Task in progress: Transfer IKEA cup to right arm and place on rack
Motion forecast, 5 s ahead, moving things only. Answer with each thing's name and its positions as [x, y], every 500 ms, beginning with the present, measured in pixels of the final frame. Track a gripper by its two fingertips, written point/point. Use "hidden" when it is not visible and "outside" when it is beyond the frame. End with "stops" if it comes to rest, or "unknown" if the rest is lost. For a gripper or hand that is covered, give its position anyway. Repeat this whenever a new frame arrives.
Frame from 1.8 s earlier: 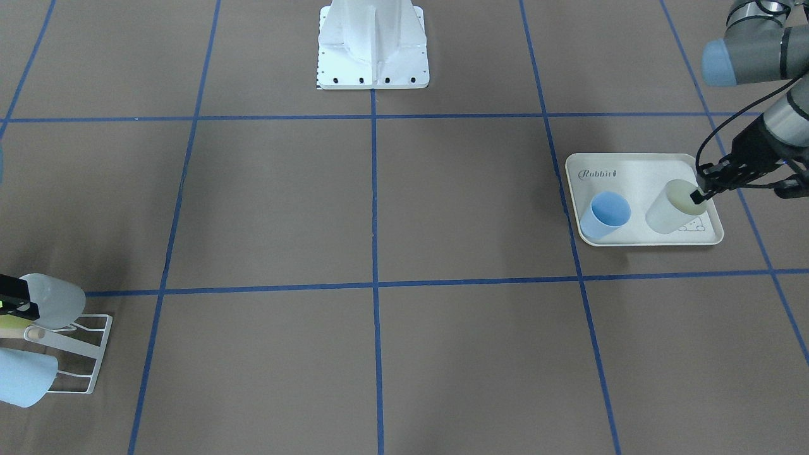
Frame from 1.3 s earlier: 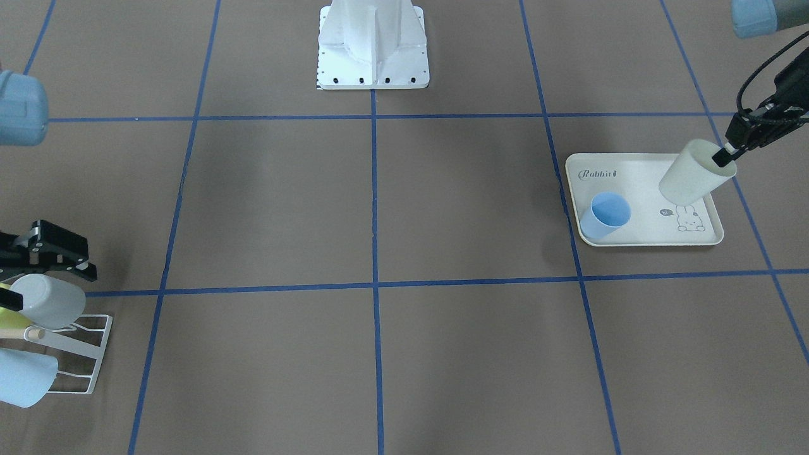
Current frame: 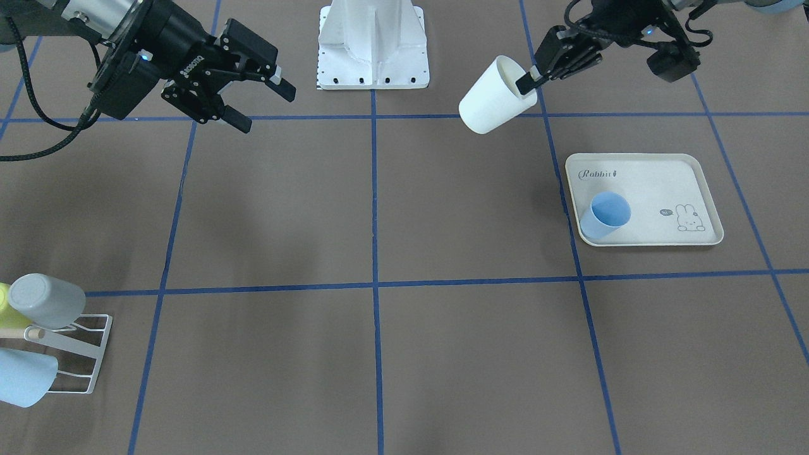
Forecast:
white cup: [496, 95] [475, 67] [454, 39] [436, 15] [432, 9] [427, 4] [424, 0] stops
robot's left gripper: [505, 79]/[504, 79] [481, 51]/[481, 51] [457, 14]/[457, 14] outside outside outside outside stops
robot's right gripper: [298, 71]/[266, 107] [313, 10]/[303, 62] outside/[336, 26] outside/[359, 14] outside/[385, 18] outside/[399, 27] outside/[399, 25] outside/[401, 22] outside/[402, 23] outside/[403, 22] outside/[406, 18]

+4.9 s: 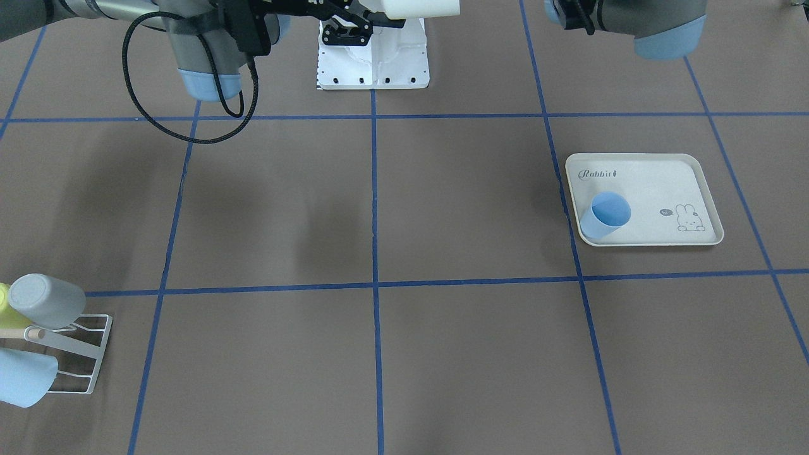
white cup: [420, 0] [421, 0] [388, 26] [280, 107] [173, 188] [91, 249] hidden hidden hidden hidden hidden
robot's left gripper: outside outside outside [520, 42]/[526, 40] [551, 130]/[537, 121] [568, 153]/[552, 148] [591, 168]/[572, 166] [604, 171]/[582, 168] stops
robot's right gripper: outside/[406, 18] outside/[405, 17] outside/[404, 17] [366, 33]/[359, 84] [251, 156]/[223, 194] [38, 244]/outside outside outside outside outside outside

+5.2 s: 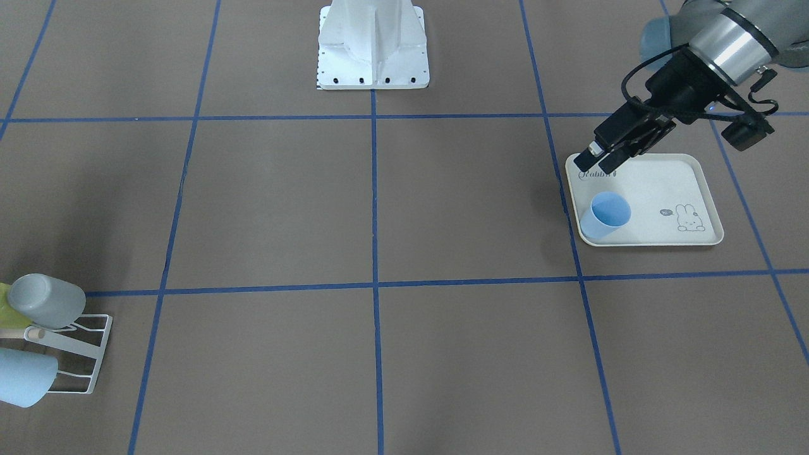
light blue cup: [605, 215] [605, 215] [605, 215] [605, 215] [605, 215] [605, 215] [605, 215] [605, 215] [604, 211] [600, 204] [597, 196]
robot's left gripper: [602, 170]/[580, 166] [601, 169]/[579, 165] [602, 169]/[580, 165] [606, 171]/[584, 167] [651, 180]/[621, 175] [687, 175]/[654, 169] [702, 170]/[666, 167] [668, 192]/[633, 193] [647, 205]/[615, 207] [630, 213]/[617, 213] [616, 202]/[615, 202]

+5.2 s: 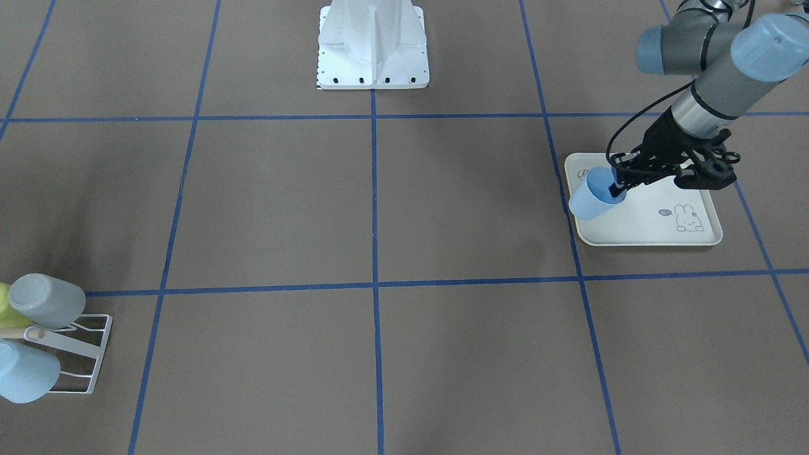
light blue cup: [595, 193] [531, 176] [472, 149] [425, 100] [398, 63] [381, 34] [387, 23] [388, 14] [376, 4] [369, 0] [366, 0]
robot's left gripper: [614, 194]/[613, 194] [562, 182]/[561, 182] [484, 147]/[483, 147] [441, 99]/[440, 99] [414, 57]/[413, 57] [402, 30]/[402, 30] [404, 20]/[404, 20] outside outside outside outside
robot's right gripper: outside outside [129, 194]/[77, 206] [247, 160]/[208, 180] [300, 89]/[274, 130] [298, 21]/[287, 80] outside/[295, 50] outside/[320, 36] outside/[338, 22] outside/[347, 16] outside/[347, 18]

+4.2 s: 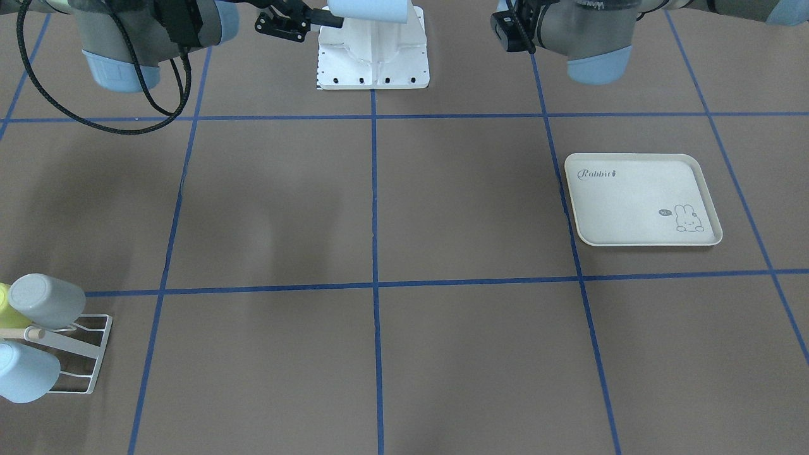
light blue cup: [370, 0] [367, 0] [365, 0] [362, 0] [346, 12] [305, 48] [185, 157] hidden hidden hidden hidden
robot's left gripper: outside outside outside outside outside [425, 24]/[435, 23] [473, 140]/[458, 132] [592, 212]/[556, 210] [744, 217]/[686, 220] [808, 192]/[745, 192] outside/[749, 164]
robot's right gripper: outside/[344, 18] outside/[347, 17] outside/[348, 19] outside/[353, 10] outside/[349, 8] [306, 22]/[302, 74] [191, 142]/[170, 179] [34, 236]/outside outside outside outside

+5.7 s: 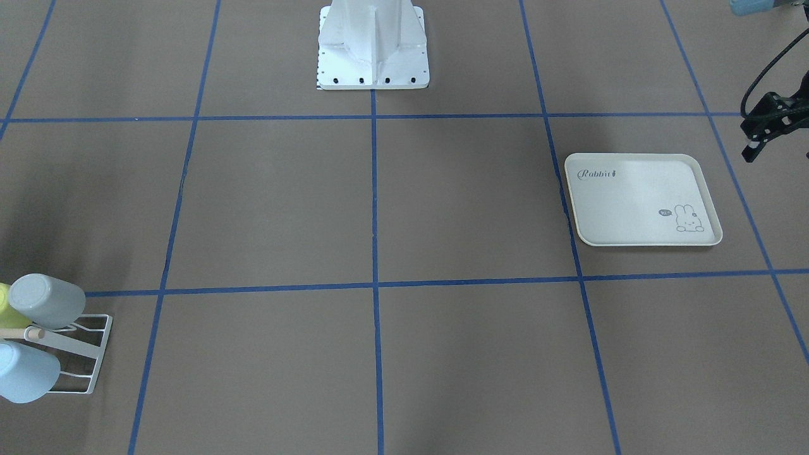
robot's left gripper: [808, 160]/[748, 158] [807, 161]/[748, 159] [807, 161]/[747, 159] [806, 161]/[747, 159] [805, 161]/[747, 160] [807, 159]/[748, 157] outside/[772, 147] outside/[804, 142] outside/[807, 140] outside/[806, 138] outside/[805, 134]

